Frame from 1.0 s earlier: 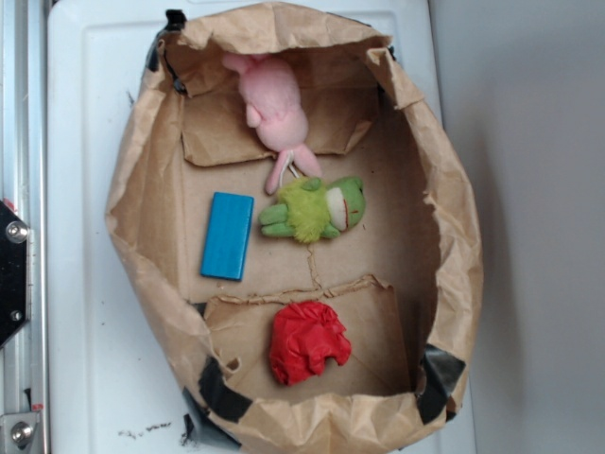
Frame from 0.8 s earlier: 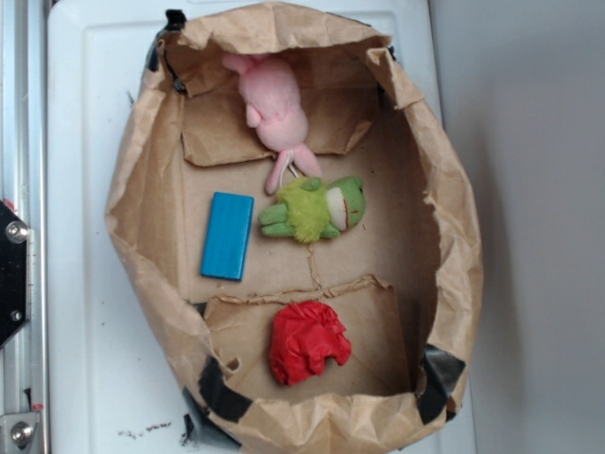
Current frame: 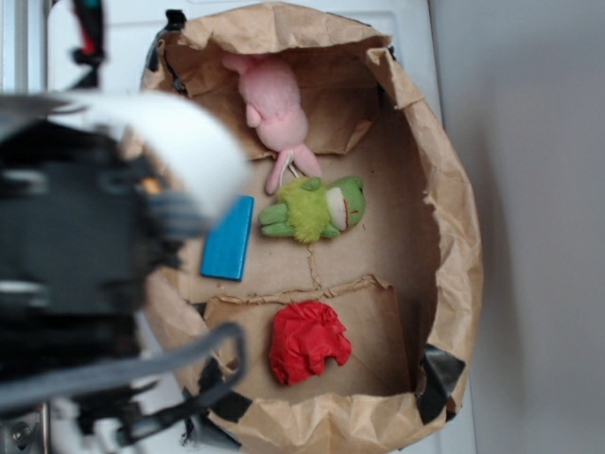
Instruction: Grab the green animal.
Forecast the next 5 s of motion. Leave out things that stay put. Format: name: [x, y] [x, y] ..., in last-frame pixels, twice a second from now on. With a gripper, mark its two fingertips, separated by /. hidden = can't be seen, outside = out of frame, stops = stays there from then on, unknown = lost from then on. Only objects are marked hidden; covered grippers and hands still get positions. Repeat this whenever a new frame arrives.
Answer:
green plush frog: [313, 209] hidden hidden hidden [313, 209] hidden hidden hidden [342, 216] [293, 220] [210, 225]
red crumpled paper ball: [308, 341] [308, 341] [308, 341] [308, 341] [308, 341] [317, 339] [331, 336] [337, 332] [333, 331] [315, 353] [287, 388]
black robot gripper: [132, 170]/[128, 274] [274, 166]/[273, 266] [342, 170]/[340, 267] [315, 169]/[311, 260] [287, 169]/[281, 254] [296, 170]/[290, 252] [330, 173]/[323, 253] [342, 177]/[331, 252] [338, 189]/[324, 244] [286, 201]/[278, 238] [201, 204]/[196, 242]

